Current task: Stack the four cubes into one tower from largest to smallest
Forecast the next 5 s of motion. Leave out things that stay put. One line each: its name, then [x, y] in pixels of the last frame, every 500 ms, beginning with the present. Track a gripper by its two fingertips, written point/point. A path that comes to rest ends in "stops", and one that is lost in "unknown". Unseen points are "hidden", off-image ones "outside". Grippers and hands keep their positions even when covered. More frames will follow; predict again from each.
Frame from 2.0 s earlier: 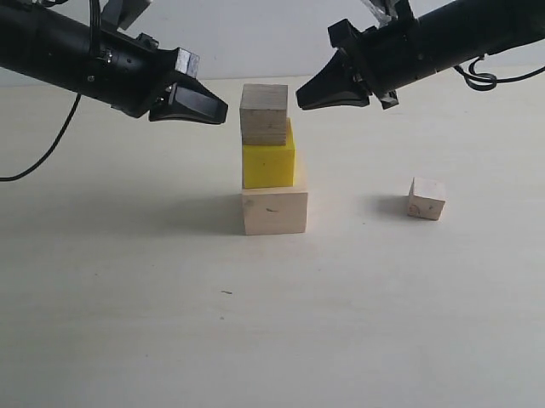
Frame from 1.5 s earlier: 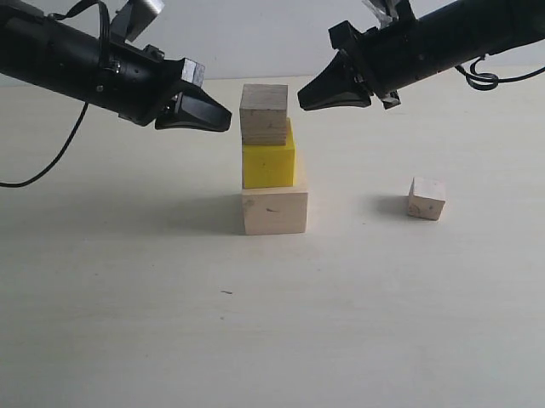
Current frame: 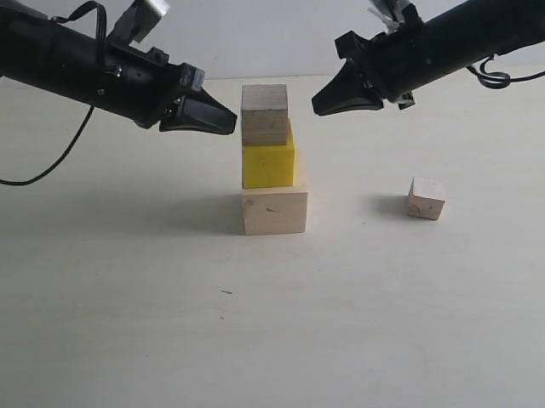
robot's left gripper: [235, 125]/[235, 125] [200, 82]/[201, 82] [162, 86]/[163, 86] [163, 85]/[163, 85] [168, 92]/[168, 92] [173, 99]/[173, 99] [174, 100]/[174, 100] [175, 103]/[176, 103] [175, 103]/[176, 103] [178, 107]/[179, 107] [181, 106]/[181, 106]
robot's right gripper: [314, 107]/[314, 107] [403, 55]/[404, 55] [454, 139]/[454, 139] [450, 146]/[450, 146] [421, 166]/[479, 172] [395, 177]/[453, 191] [400, 179]/[457, 191] [399, 185]/[453, 196] [402, 199]/[450, 208] [406, 197]/[449, 204] [405, 195]/[448, 203]

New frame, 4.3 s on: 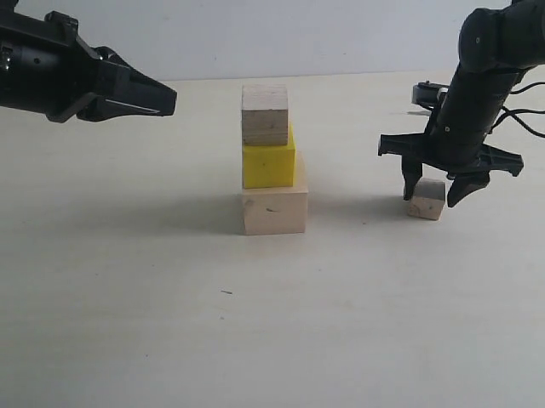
smallest wooden cube: [427, 199] [428, 198] [429, 197] [430, 196] [399, 133] [403, 105] [407, 78] [394, 60] [353, 53] [318, 45] [279, 32]
robot's left gripper: [176, 104]/[177, 104] [180, 107]/[180, 107] [181, 105]/[182, 105] [183, 104]/[183, 104] [179, 90]/[180, 90] [168, 66]/[168, 66] [163, 59]/[164, 59] [170, 69]/[170, 69] [165, 65]/[165, 65] [158, 72]/[158, 72] [153, 64]/[154, 64]
robot's right gripper: [406, 198]/[450, 205] [405, 196]/[448, 203] [406, 195]/[447, 203] [409, 195]/[444, 196] [381, 135]/[407, 125] [397, 100]/[422, 97] [397, 79]/[421, 68] [371, 49]/[394, 40] [329, 46]/[338, 31] [309, 50]/[317, 32] [270, 28]/[277, 4]

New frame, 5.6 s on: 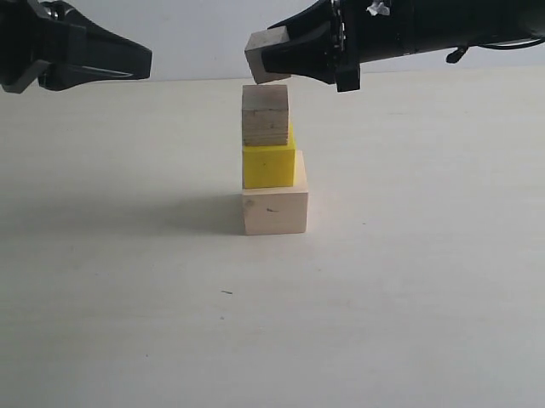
smallest wooden cube: [268, 55] [261, 63] [261, 70] [261, 72] [260, 75] [260, 76] [260, 76] [260, 76] [260, 76] [267, 81] [268, 82]
robot's right gripper: [259, 61]/[265, 38] [252, 69]/[257, 46] [252, 76]/[257, 52] [249, 82]/[254, 57] [250, 85]/[254, 60] [249, 85]/[253, 61] [249, 85]/[253, 61] [249, 85]/[253, 61] [249, 85]/[253, 61] [250, 95]/[256, 63] [247, 86]/[254, 56]

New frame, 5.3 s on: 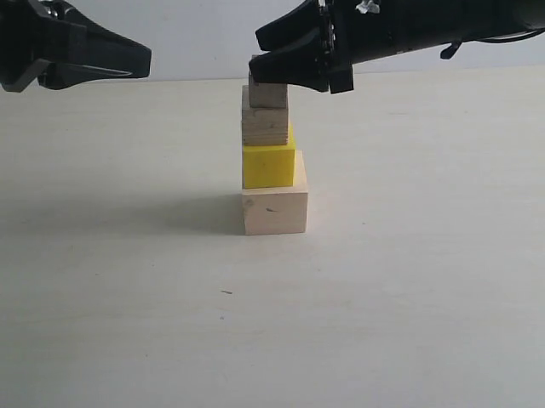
robot's left gripper: [153, 62]/[153, 63] [154, 64]/[154, 64] [154, 65]/[155, 65] [154, 64]/[155, 65] [154, 63]/[155, 63] [152, 60]/[153, 60] [152, 60]/[153, 60] [152, 60]/[153, 60] [111, 2]/[111, 2] outside outside
robot's right gripper: [246, 71]/[253, 40] [277, 4]/outside [313, 41]/[313, 41] [310, 60]/[310, 59] [294, 73]/[294, 73] [293, 81]/[293, 80] [289, 78]/[289, 78] [288, 78]/[288, 77] [448, 5]/[448, 5] outside outside

